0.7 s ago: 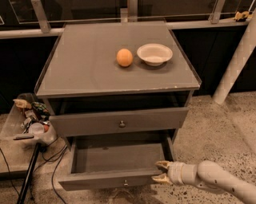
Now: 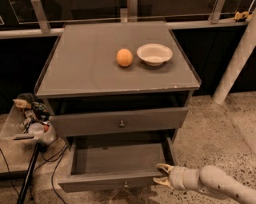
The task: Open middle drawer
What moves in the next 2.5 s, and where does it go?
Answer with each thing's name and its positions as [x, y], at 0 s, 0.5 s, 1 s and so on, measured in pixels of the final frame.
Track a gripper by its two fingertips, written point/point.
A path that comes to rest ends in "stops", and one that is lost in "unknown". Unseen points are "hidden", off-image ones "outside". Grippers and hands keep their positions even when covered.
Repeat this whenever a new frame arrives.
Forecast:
robot gripper: [156, 165]/[154, 179] [155, 168]/[154, 178] [155, 169]/[154, 178] [154, 169]/[154, 178] [154, 169]/[154, 178] [155, 168]/[152, 187]

